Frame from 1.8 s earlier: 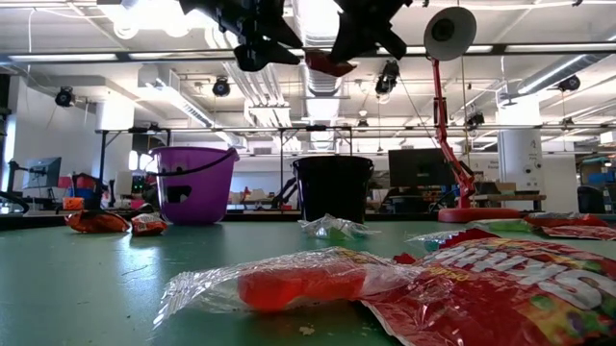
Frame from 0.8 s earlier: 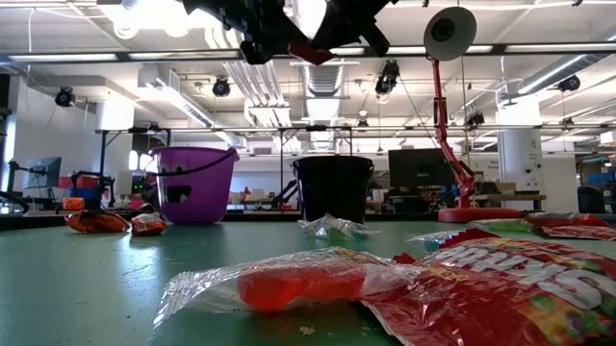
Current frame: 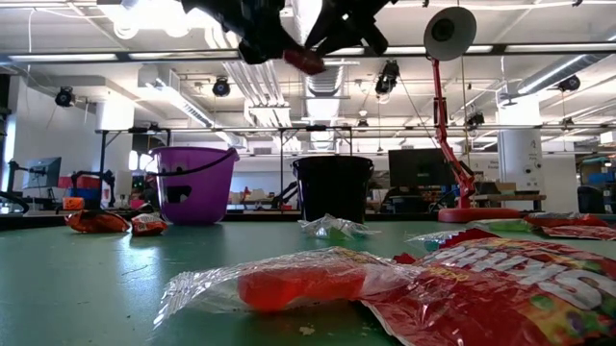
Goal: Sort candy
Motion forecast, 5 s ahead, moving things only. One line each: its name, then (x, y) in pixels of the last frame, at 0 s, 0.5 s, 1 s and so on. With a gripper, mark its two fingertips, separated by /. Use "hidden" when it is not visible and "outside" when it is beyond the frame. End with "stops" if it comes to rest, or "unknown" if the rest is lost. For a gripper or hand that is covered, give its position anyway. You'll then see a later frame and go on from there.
small red candy packet: (304, 61) (251, 107) (212, 130) hidden hidden hidden hidden hidden hidden hidden hidden
robot's left gripper: (300, 57)/(300, 56) (248, 108)/(248, 108) (210, 123)/(210, 123) (196, 145)/(196, 146) (201, 149)/(203, 150) (203, 132)/(206, 134) (228, 104)/(232, 101) (229, 100)/(231, 95) stops
robot's right gripper: (310, 47)/(318, 53) (316, 51)/(326, 58) (329, 69)/(339, 73) (338, 74)/(347, 77) (353, 74)/(362, 77) (410, 65)/(419, 68) (481, 100)/(493, 101) (504, 129)/(518, 130) (535, 162)/(552, 161) (557, 205)/(576, 203) (562, 233)/(576, 230)

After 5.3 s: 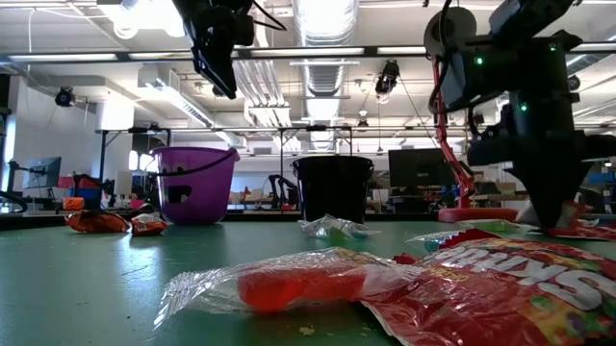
red and white wrapped candy: (551, 214) (473, 140) (419, 83) (388, 56) (372, 50) (363, 52) (354, 54) (344, 74) (332, 106) (326, 138) (326, 153)
robot's left gripper: (232, 96)/(233, 90) (262, 82)/(262, 77) (307, 75)/(305, 65) (337, 65)/(334, 52) (346, 47)/(342, 33) (347, 49)/(344, 37) (345, 43)/(345, 43) (344, 49)/(344, 48) (326, 92)/(326, 92) (325, 136)/(325, 136) (325, 142)/(325, 140)
robot's right gripper: (555, 221)/(556, 220) (476, 152)/(477, 152) (405, 77)/(406, 78) (377, 57)/(378, 57) (355, 58)/(356, 59) (346, 57)/(347, 58) (345, 57)/(346, 58) (348, 57)/(358, 64) (364, 44)/(374, 53) stops

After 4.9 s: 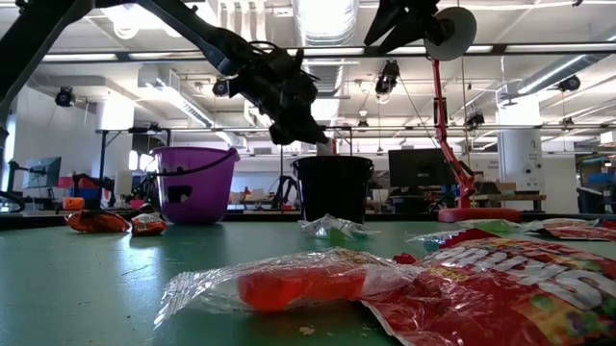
robot's left gripper: (325, 141)/(325, 140) (318, 141)/(319, 135) (297, 89)/(295, 83) (256, 67)/(254, 58) (199, 76)/(197, 65) (119, 70)/(109, 54) (57, 92)/(37, 65) (68, 84)/(41, 60) (22, 89)/outside outside outside
robot's right gripper: (368, 44)/(377, 52) (382, 53)/(391, 61) (441, 86)/(451, 90) (443, 99)/(454, 101) (434, 97)/(444, 100) (424, 94)/(436, 98) (426, 92)/(437, 98) (446, 88)/(455, 94) (451, 87)/(458, 93) (457, 81)/(462, 88) (458, 79)/(464, 86)

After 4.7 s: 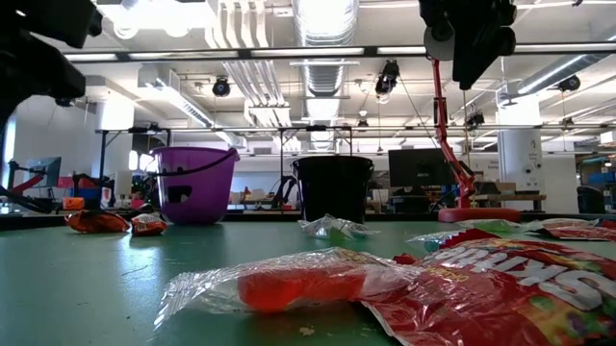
robot's left gripper: outside outside outside outside outside (222, 4)/(222, 4) outside outside outside outside outside
robot's right gripper: (458, 79)/(464, 87) (458, 79)/(464, 86) (458, 79)/(464, 86) (460, 78)/(466, 86) (464, 73)/(469, 83) (449, 25)/(447, 46) outside outside outside outside outside

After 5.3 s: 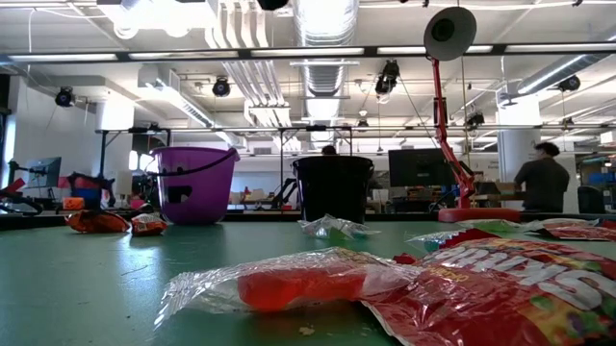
robot's left gripper: outside outside outside outside outside outside outside (295, 14)/(294, 5) (287, 24)/(285, 16) (281, 30)/(278, 22) (278, 33)/(275, 25)
robot's right gripper: outside outside outside outside outside outside outside outside (566, 73)/(553, 79) (567, 139)/(548, 143) (571, 187)/(556, 189)

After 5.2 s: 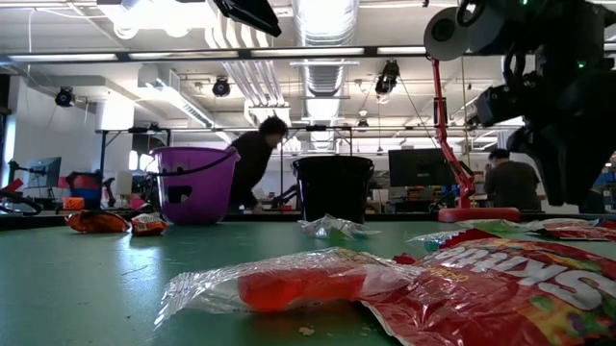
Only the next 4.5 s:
flat red candy packet: (580, 233) (580, 233) (579, 234) (571, 234) stops
robot's left gripper: (278, 33)/(275, 25) (278, 33)/(275, 25) (278, 33)/(275, 25) (275, 36)/(272, 28) (272, 38)/(270, 30) (268, 41)/(265, 34) (266, 43)/(262, 36) stops
robot's right gripper: (577, 199)/(562, 202) (576, 223)/(564, 226) (566, 232)/(560, 234) (567, 261)/(560, 262) (564, 262)/(561, 263) (558, 254)/(558, 254) (537, 216)/(537, 216) (562, 212)/(564, 218) (554, 202)/(560, 214) (587, 216)/(578, 229)

